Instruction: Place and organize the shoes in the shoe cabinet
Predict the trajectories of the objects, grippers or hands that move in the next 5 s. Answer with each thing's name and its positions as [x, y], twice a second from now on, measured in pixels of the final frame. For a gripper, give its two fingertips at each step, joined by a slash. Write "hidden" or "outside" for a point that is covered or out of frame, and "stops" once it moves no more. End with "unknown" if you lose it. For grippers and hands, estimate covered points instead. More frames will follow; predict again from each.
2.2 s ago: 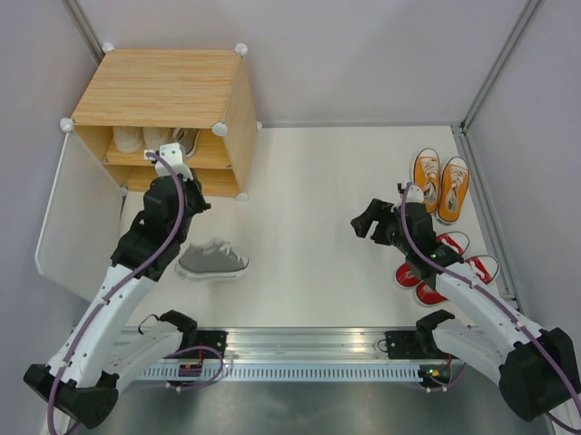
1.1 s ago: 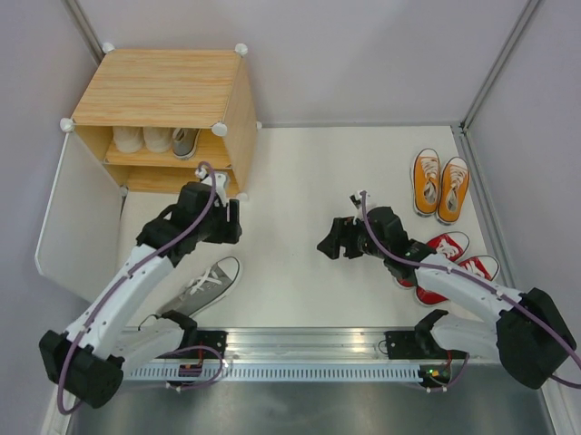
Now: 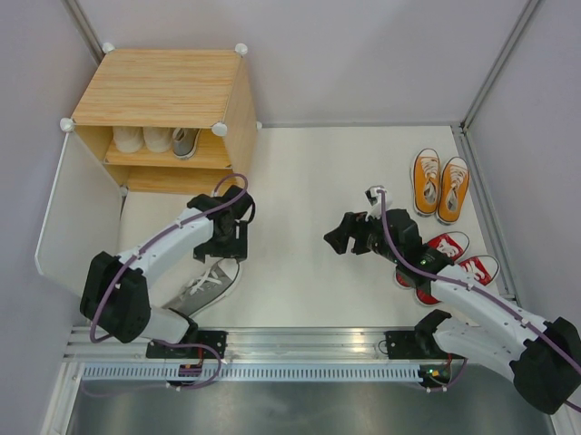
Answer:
grey sneaker: [202, 289] [202, 289] [202, 290] [215, 268] [227, 252] [228, 252] [228, 252] [228, 252] [228, 251] [239, 235] [251, 240]
robot's left gripper: [205, 261]/[235, 261] [204, 275]/[226, 271] [215, 277]/[215, 277] [229, 241]/[229, 241] [236, 225]/[247, 223] [218, 226]/[250, 226] [215, 234]/[241, 249] [217, 241]/[237, 262] [217, 249]/[235, 267] [233, 241]/[236, 242] [247, 240]/[249, 240]

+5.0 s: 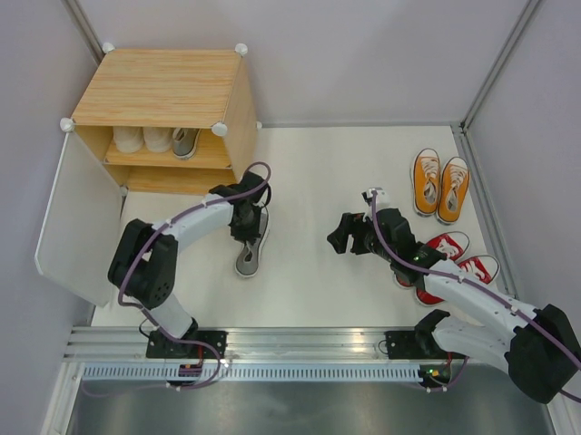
grey sneaker: [252, 240] [250, 253] [250, 251] [250, 249] [250, 252] [241, 249] [218, 232] [204, 201] [203, 174] [202, 152] [208, 145]
robot's left gripper: [249, 242]/[252, 243] [232, 246]/[258, 246] [233, 264]/[263, 264] [233, 267]/[262, 263] [239, 262]/[260, 259] [236, 268]/[257, 265] [210, 251]/[230, 245] [194, 211]/[215, 207] [192, 190]/[212, 188] [193, 161]/[213, 161] [198, 149]/[217, 148]

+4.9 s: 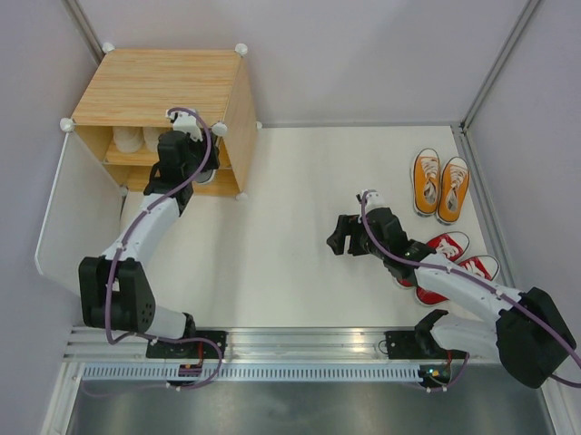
robot's left gripper: [197, 150]/[217, 149] [200, 148]/[219, 147] [195, 144]/[222, 141] [194, 151]/[221, 146] [189, 145]/[217, 140] [193, 173]/[207, 171] [201, 188]/[211, 186] [202, 180]/[213, 178] [205, 173]/[216, 171] [199, 189]/[213, 187] [191, 174]/[203, 172]

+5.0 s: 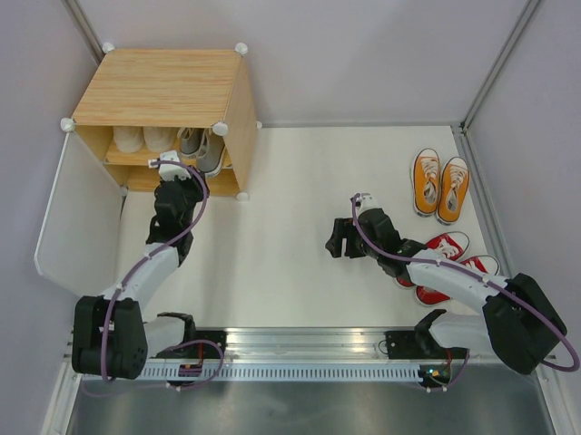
orange sneaker: [426, 182] [426, 182] [426, 182] [426, 182] [426, 182] [426, 182] hidden [422, 182] [399, 187] [330, 219] [310, 227]
robot's left gripper: [191, 175]/[202, 172] [196, 171]/[207, 168] [202, 163]/[213, 161] [202, 160]/[216, 157] [185, 160]/[212, 152] [208, 185]/[234, 185] [212, 209]/[238, 213] [202, 211]/[230, 212] [199, 210]/[228, 210] [214, 193]/[231, 191] [227, 147]/[238, 146]
robot's right gripper: [327, 245]/[348, 242] [327, 245]/[348, 242] [328, 244]/[349, 241] [328, 243]/[349, 240] [329, 242]/[351, 239] [377, 207]/[402, 214] [422, 180]/[443, 191] [426, 187]/[438, 192] [401, 194]/[401, 194] [321, 233]/[323, 233] [319, 222]/[331, 220]

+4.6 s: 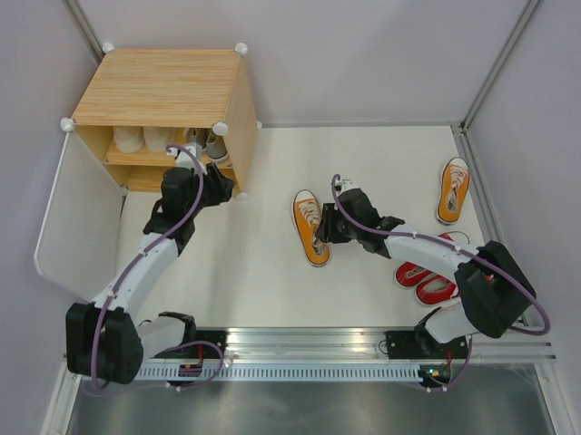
grey sneaker: [216, 141] hidden hidden hidden hidden [227, 131] stops
orange sneaker: [310, 227] [310, 227] [310, 227] [310, 227] [310, 227] [304, 227] [265, 227] [225, 232] [220, 235] stops
robot's left gripper: [219, 183]/[233, 181] [230, 143]/[241, 141] [240, 132]/[249, 132] [238, 141]/[257, 139] [219, 140]/[246, 138] [194, 165]/[225, 163] [166, 206]/[200, 203] [165, 214]/[199, 210] [171, 216]/[204, 210] [194, 230]/[223, 223] [205, 240]/[234, 232]
robot's right gripper: [317, 233]/[326, 233] [321, 224]/[333, 222] [325, 226]/[337, 224] [326, 226]/[338, 225] [322, 228]/[337, 226] [316, 240]/[328, 238] [277, 240]/[277, 240] [230, 242]/[240, 241] [228, 224]/[245, 225] [305, 221]/[323, 223] [320, 231]/[337, 233]

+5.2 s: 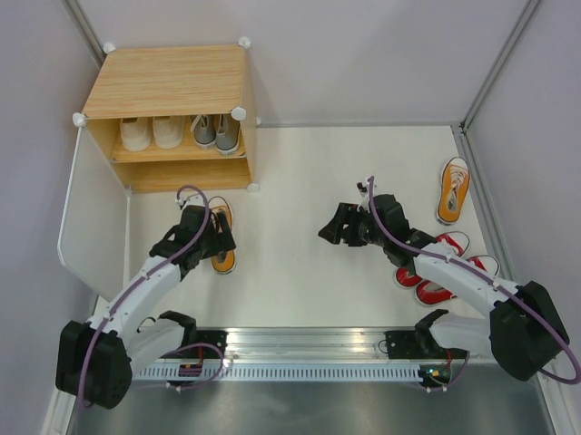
orange sneaker: [220, 235] [220, 235] [220, 231] [204, 210] [183, 196] [170, 185] [154, 180] [150, 177] stops
robot's left gripper: [203, 249]/[231, 241] [210, 258]/[237, 250] [213, 254]/[233, 249] [195, 221]/[215, 214] [165, 224]/[185, 216] [159, 204]/[178, 199] [140, 197]/[159, 194] [133, 191]/[152, 189] [134, 196]/[154, 194] [124, 192]/[154, 186] [126, 205]/[147, 195]
robot's right gripper: [320, 233]/[338, 233] [320, 232]/[337, 232] [321, 230]/[338, 230] [323, 229]/[340, 229] [324, 229]/[342, 228] [326, 229]/[344, 228] [327, 230]/[345, 229] [329, 229]/[347, 228] stops

